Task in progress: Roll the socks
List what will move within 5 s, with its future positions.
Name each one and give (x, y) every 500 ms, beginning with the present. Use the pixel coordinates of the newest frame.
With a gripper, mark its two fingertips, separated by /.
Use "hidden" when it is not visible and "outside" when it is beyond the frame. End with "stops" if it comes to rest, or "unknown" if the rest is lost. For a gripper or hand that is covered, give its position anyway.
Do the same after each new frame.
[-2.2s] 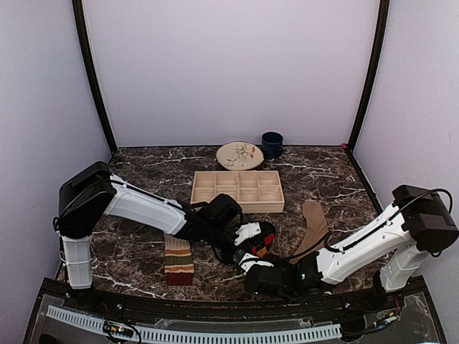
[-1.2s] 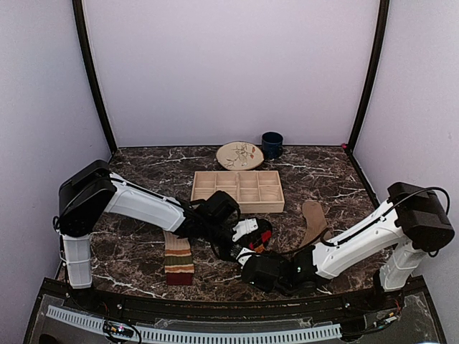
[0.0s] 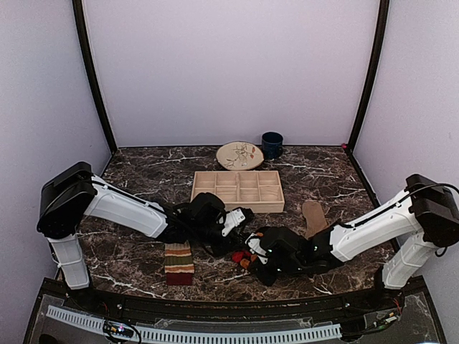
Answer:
black, red and orange argyle sock: (252, 249) (254, 251) (255, 252) (256, 254) (257, 254) (257, 254) (256, 253) (254, 252) (250, 251) (246, 248) (244, 245)
robot's left gripper: (238, 236)/(243, 246) (236, 233)/(241, 243) (234, 233)/(239, 243) (239, 244)/(243, 254) (241, 255)/(244, 266) (246, 256)/(249, 266) (249, 257)/(252, 267) (248, 254)/(251, 263) (245, 252)/(248, 260) (240, 250)/(243, 257) (238, 248)/(241, 254)
robot's right gripper: (249, 268)/(250, 267) (254, 267)/(255, 266) (253, 270)/(253, 269) (253, 273)/(254, 273) (255, 273)/(256, 273) (255, 272)/(255, 272) (256, 271)/(257, 271) (256, 268)/(258, 269) (257, 261)/(261, 261) (261, 252)/(268, 248) (253, 262)/(264, 250)

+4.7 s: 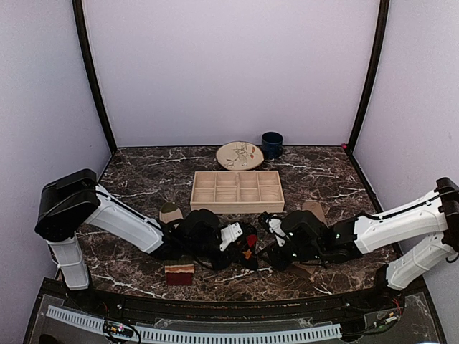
black, red and orange argyle sock: (245, 247) (243, 244) (241, 242) (240, 241) (238, 240) (234, 239) (231, 238) (227, 248) (220, 258) stops
robot's left gripper: (240, 249)/(243, 255) (238, 248)/(240, 254) (237, 250)/(239, 256) (235, 253)/(237, 258) (235, 252)/(236, 257) (232, 250)/(234, 256) (227, 244)/(231, 253) (221, 235)/(226, 244) (215, 233)/(221, 241) (211, 235)/(216, 243) (208, 252)/(210, 255)
robot's right gripper: (259, 255)/(267, 249) (249, 267)/(260, 252) (241, 273)/(251, 254) (234, 268)/(245, 249) (235, 267)/(245, 249) (237, 261)/(241, 255) (238, 259)/(240, 256) (234, 265)/(236, 262) (226, 272)/(227, 270) (230, 268)/(232, 266) (229, 269)/(231, 267)

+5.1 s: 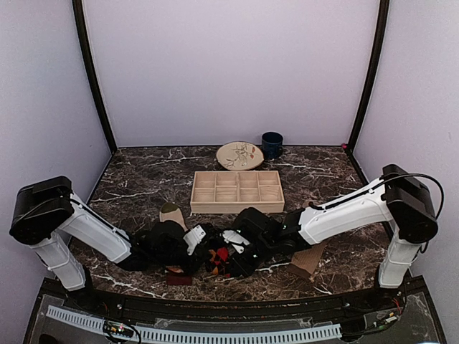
robot's left gripper: (209, 253)/(211, 256) (218, 247)/(220, 249) (219, 246)/(220, 248) (221, 248)/(222, 249) (220, 246)/(222, 248) (214, 241)/(217, 244) (204, 229)/(209, 233) (200, 258)/(204, 264) (202, 253)/(207, 264) (203, 260)/(207, 272) (206, 266)/(210, 276)
robot's right gripper: (229, 270)/(231, 268) (235, 266)/(237, 264) (229, 273)/(231, 271) (227, 272)/(229, 270) (224, 272)/(226, 270) (223, 272)/(225, 271) (222, 272)/(224, 271) stops

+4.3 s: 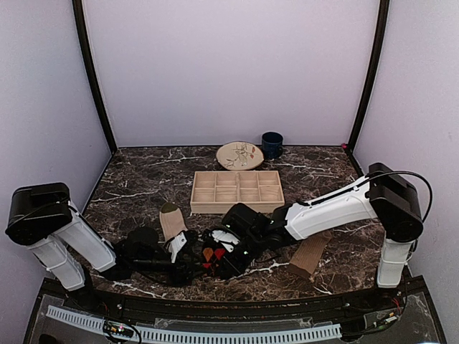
robot's left gripper: (202, 260)/(207, 270) (206, 265)/(210, 276) (212, 271)/(212, 273) (214, 270)/(214, 272) (216, 270)/(217, 272) (215, 271)/(216, 272) (212, 271)/(213, 272) (213, 272)/(213, 273) (212, 274)/(212, 275) (211, 274)/(212, 275) (208, 261)/(211, 267)
robot's right gripper: (220, 273)/(221, 271) (219, 273)/(221, 272) (221, 274)/(223, 272) (223, 273)/(229, 266) (230, 264)/(238, 255) (230, 269)/(239, 253) (227, 285)/(232, 267) (222, 283)/(224, 265) (218, 280)/(219, 265) (218, 276)/(218, 273) (217, 279)/(217, 276)

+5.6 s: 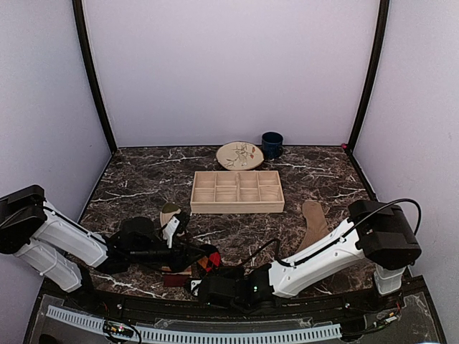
black, red and orange argyle sock: (209, 261) (208, 262) (212, 261) (219, 260) (220, 259) (220, 259) hidden (215, 264) (212, 263) (208, 263) (207, 262)
robot's left gripper: (198, 248)/(204, 253) (192, 257)/(199, 262) (196, 254)/(203, 258) (210, 252)/(216, 256) (220, 251)/(224, 254) (207, 244)/(213, 248) (192, 236)/(198, 239) (190, 244)/(196, 248) (193, 251)/(199, 258) (194, 254)/(200, 262) (193, 260)/(200, 272)
robot's right gripper: (217, 279)/(217, 276) (215, 279)/(215, 276) (222, 278)/(223, 275) (227, 278)/(227, 275) (227, 278)/(228, 275) (224, 275)/(224, 272) (222, 275)/(223, 272) (220, 273)/(221, 270) (217, 273)/(218, 271) (214, 274)/(214, 272) (212, 273)/(213, 271)

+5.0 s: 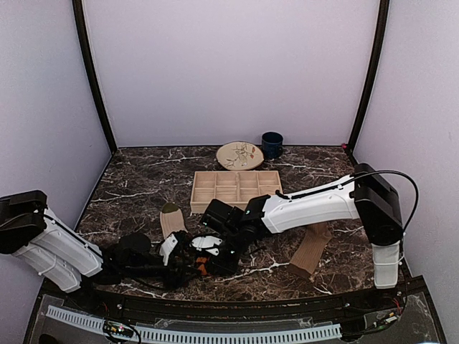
robot's left gripper: (193, 262)/(201, 273) (199, 263)/(205, 274) (203, 263)/(209, 274) (198, 265)/(203, 276) (198, 267)/(203, 277) (201, 271)/(203, 276) (200, 273)/(201, 275) (200, 271)/(201, 273) (202, 269)/(203, 271) (205, 267)/(206, 269) (210, 267)/(212, 268)
robot's right gripper: (213, 273)/(213, 271) (214, 274)/(215, 272) (215, 275)/(216, 272) (210, 273)/(211, 271) (208, 275)/(209, 273) (206, 278)/(207, 276) (205, 277)/(207, 272) (213, 270)/(215, 263) (218, 266)/(222, 257) (221, 266)/(225, 254) (219, 270)/(223, 256)

